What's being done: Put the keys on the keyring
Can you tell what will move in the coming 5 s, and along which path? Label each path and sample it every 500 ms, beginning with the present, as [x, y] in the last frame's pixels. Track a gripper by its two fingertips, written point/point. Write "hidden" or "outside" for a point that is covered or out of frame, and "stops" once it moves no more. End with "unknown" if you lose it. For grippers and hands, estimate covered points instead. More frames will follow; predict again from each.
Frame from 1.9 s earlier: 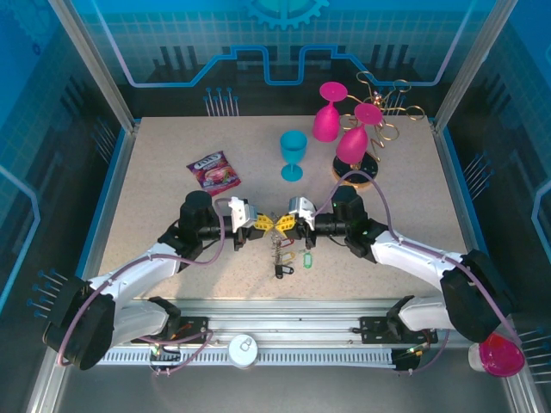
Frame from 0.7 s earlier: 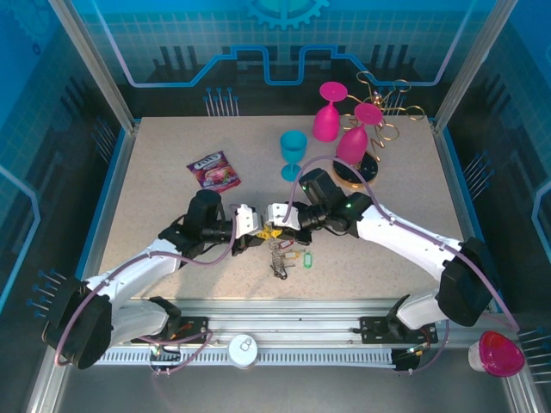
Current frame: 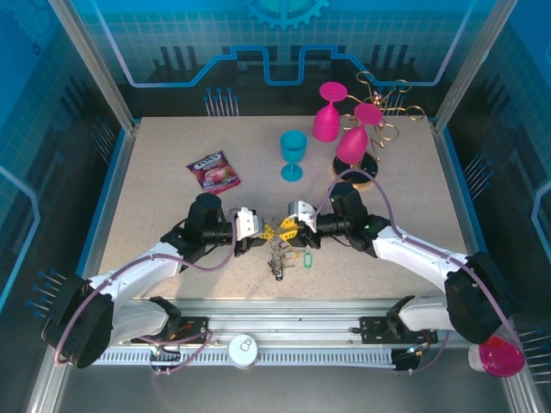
robot's right gripper: [281, 237]/[282, 229] [278, 234]/[278, 229] [277, 232]/[277, 232] [275, 232]/[275, 232] [280, 237]/[280, 228] [277, 236]/[276, 232] [276, 233]/[276, 232] [291, 237]/[295, 228] [313, 253]/[321, 252] [310, 247]/[318, 246] [304, 248]/[311, 247]

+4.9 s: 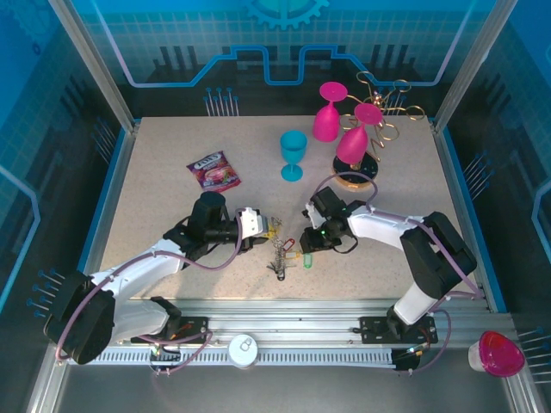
key with green tag: [307, 257] [307, 258] [307, 257] [306, 256] [305, 255] [294, 247] [284, 239] stops
robot's right gripper: [305, 249]/[311, 248] [305, 251]/[313, 250] [303, 253]/[308, 252] [305, 253]/[307, 252] [306, 248]/[306, 248] [296, 240]/[296, 240] [282, 232]/[282, 232] [279, 231]/[279, 231] [279, 228]/[279, 228] stops

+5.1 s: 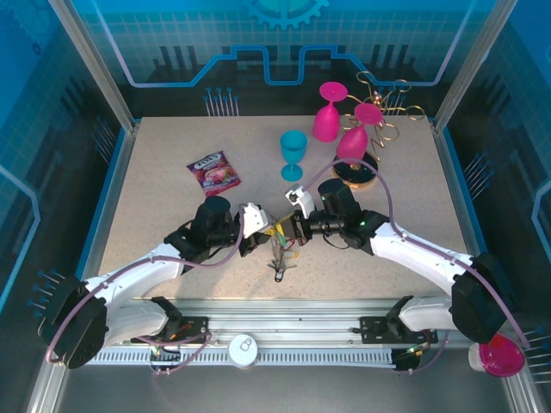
robot's right gripper: [278, 226]/[279, 226] [279, 224]/[279, 223] [281, 223]/[281, 223] [285, 224]/[293, 220] [298, 233]/[304, 223] [289, 244]/[292, 232] [284, 242]/[286, 232] [283, 238]/[284, 235] [288, 235]/[288, 234] [287, 242]/[288, 237] [288, 237]/[289, 227]

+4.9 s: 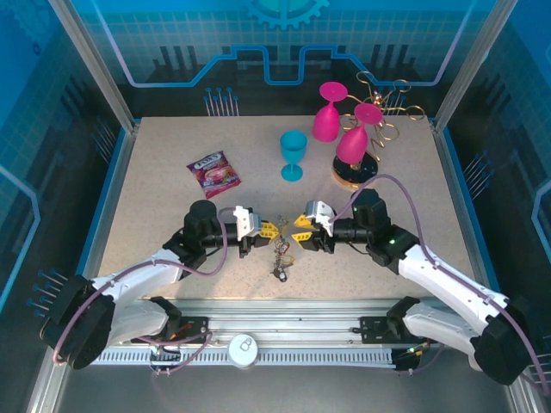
robot's right gripper: [294, 236]/[295, 225] [282, 235]/[282, 229] [280, 233]/[280, 230] [280, 232]/[280, 231] [279, 231]/[279, 231] [280, 235]/[280, 225] [279, 233]/[279, 224] [278, 232]/[278, 231] [279, 231]/[279, 230] [277, 233]/[277, 230] [285, 240]/[287, 231]

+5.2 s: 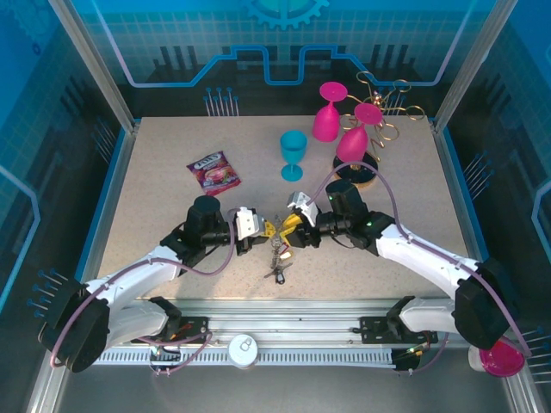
key with black tag: [281, 276] [280, 276] [275, 276] [277, 276] [278, 275] [277, 269] [277, 262] [263, 281] [268, 279] [267, 279] [269, 275]
key with black tag: [275, 273] [275, 273] [271, 274] [273, 273] [275, 272] [273, 266] [271, 260] [268, 278] [271, 272] stops

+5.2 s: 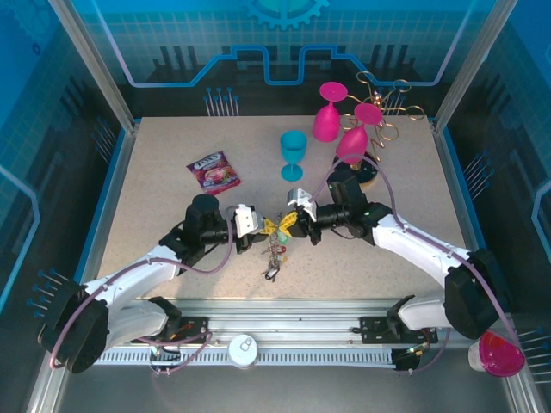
metal keyring holder: [275, 240] [275, 241] [275, 241] [275, 240] [275, 238] [276, 232] [281, 225] [281, 226] [280, 230] [280, 234] [280, 237]
key with green tag: [282, 237] [279, 237] [278, 236] [279, 234] [279, 232] [280, 224] [286, 218] [288, 221] [286, 224] [284, 227] [282, 229]
key with yellow tag: [281, 258] [281, 258] [281, 257] [281, 257] [281, 257] [283, 255] [284, 252] [284, 250] stops
key with black tag: [270, 274] [269, 273] [268, 273] [268, 273] [270, 272] [274, 266] [277, 259] [280, 260] [282, 263] [283, 267] [284, 269]
key with black tag: [272, 271] [269, 271] [267, 271] [267, 269] [270, 267] [270, 261] [276, 256] [279, 257] [278, 260] [278, 263] [277, 265]
robot's left gripper: [275, 228]/[275, 229] [275, 229]/[275, 232] [274, 234]/[274, 235] [275, 230]/[275, 230] [275, 228]/[275, 228] [279, 217]/[279, 217] [280, 212]/[280, 212] [281, 214]/[282, 214] [280, 212]/[281, 213] [279, 217]/[280, 221] [279, 222]/[279, 223]
robot's right gripper: [281, 228]/[281, 228] [280, 230]/[280, 229] [280, 234]/[280, 232] [284, 234]/[286, 224] [283, 229]/[283, 228] [282, 220]/[283, 219] [295, 221]/[298, 210] [286, 215]/[287, 206] [283, 212]/[283, 211] [282, 219]/[282, 219] [289, 217]/[291, 206]

